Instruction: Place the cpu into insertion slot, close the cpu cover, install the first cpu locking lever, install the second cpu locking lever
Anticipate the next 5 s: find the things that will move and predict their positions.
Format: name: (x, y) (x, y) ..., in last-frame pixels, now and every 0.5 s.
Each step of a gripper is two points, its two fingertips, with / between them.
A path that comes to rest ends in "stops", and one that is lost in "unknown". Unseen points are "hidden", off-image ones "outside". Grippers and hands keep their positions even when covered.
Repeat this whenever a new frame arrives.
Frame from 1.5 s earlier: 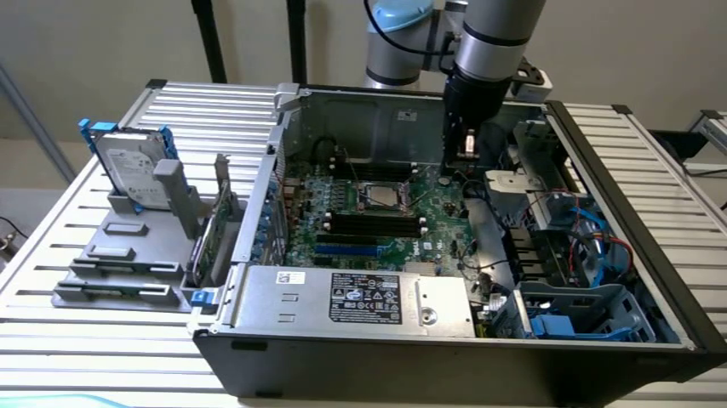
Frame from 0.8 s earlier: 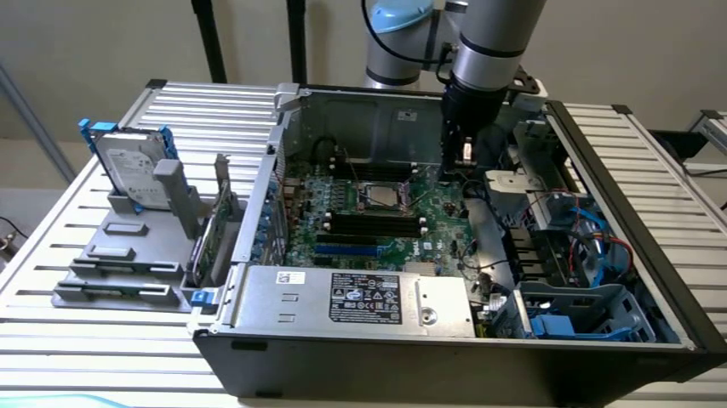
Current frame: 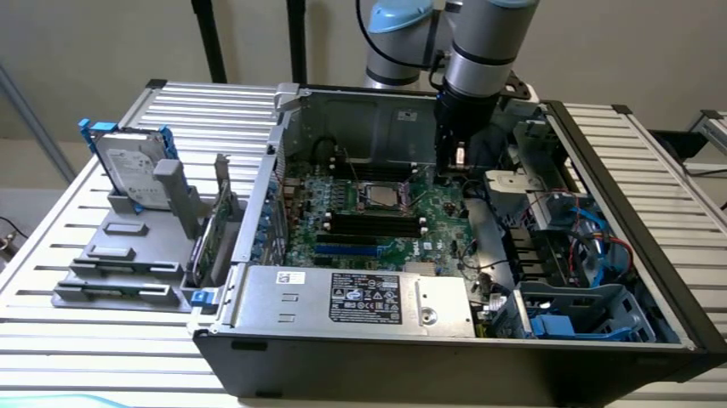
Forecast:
metal CPU locking lever: (423, 194) (418, 192) (413, 190) (408, 188) (402, 186) (392, 198) (386, 207) stops
gripper: (438, 186)/(438, 186) (435, 184)/(435, 184) (430, 182)/(430, 182) (421, 182)/(421, 181) (411, 181)/(411, 181) (402, 181)/(402, 181) (396, 181)/(396, 180) (392, 181)/(391, 180) (386, 181)/(386, 181) (379, 181)/(379, 181) (374, 181)/(374, 181)

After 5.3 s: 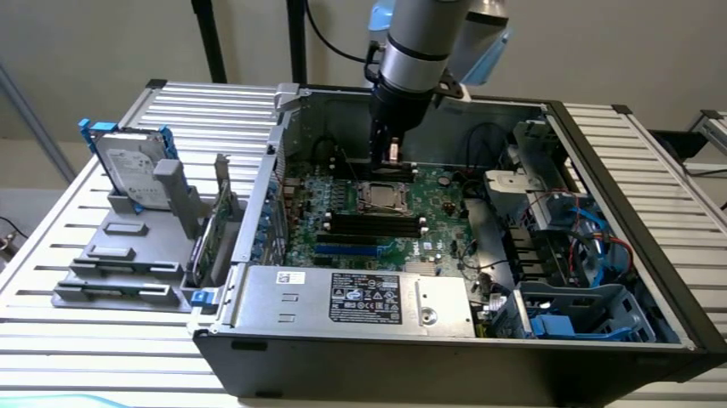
gripper: (372, 181)/(372, 181) (368, 182)/(368, 182) (365, 187)/(365, 186) (362, 190)/(362, 190) (360, 195)/(360, 194) (360, 198)/(360, 198) (359, 200)/(359, 200) (359, 200)/(359, 200) (358, 197)/(358, 196) (353, 194)/(353, 194) (347, 194)/(347, 193)

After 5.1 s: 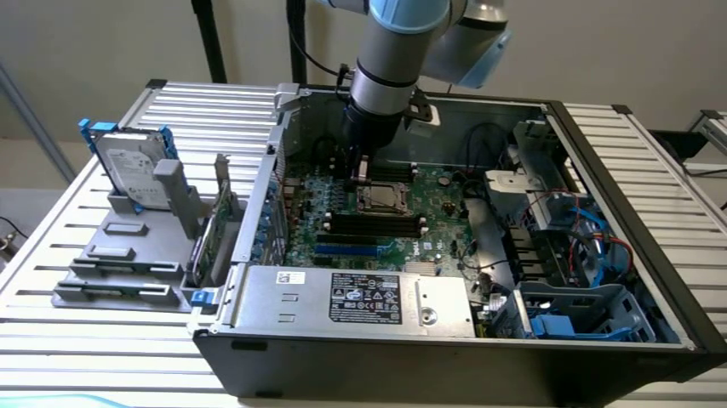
gripper: (347, 194)/(347, 193) (347, 194)/(347, 193) (347, 194)/(347, 193) (346, 194)/(346, 193) (337, 192)/(337, 192) (332, 185)/(332, 185) (332, 181)/(332, 181) (333, 178)/(333, 178) (333, 174)/(333, 173) (333, 169)/(333, 168) (332, 164)/(332, 163)

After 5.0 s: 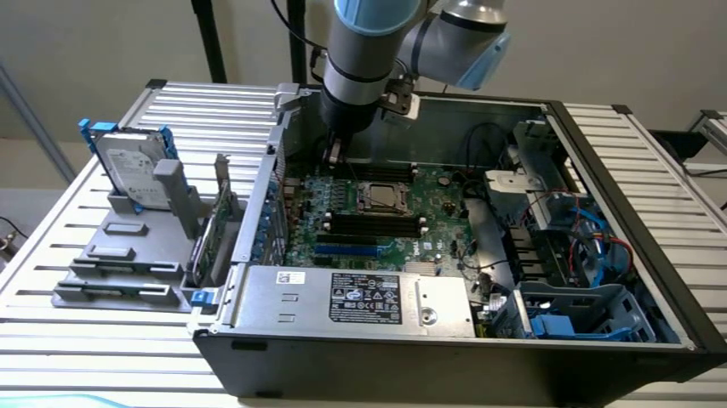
metal CPU locking lever: (351, 167) (352, 166) (354, 166) (355, 166) (357, 165) (367, 169) stops
gripper: (332, 164)/(332, 163) (333, 161)/(333, 161) (335, 160)/(335, 160) (338, 158)/(338, 158) (344, 158)/(344, 158) (353, 159)/(353, 158) (359, 159)/(359, 159) (361, 161)/(361, 161) (362, 164)/(362, 164) stops

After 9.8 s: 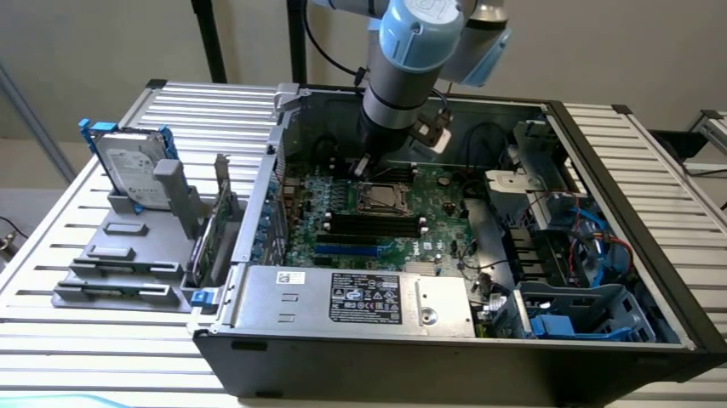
gripper: (364, 178)/(364, 178) (364, 179)/(365, 178) (366, 179)/(366, 179) (367, 180)/(367, 180) (369, 181)/(369, 180) (371, 182)/(371, 181) (373, 182)/(373, 182) stops

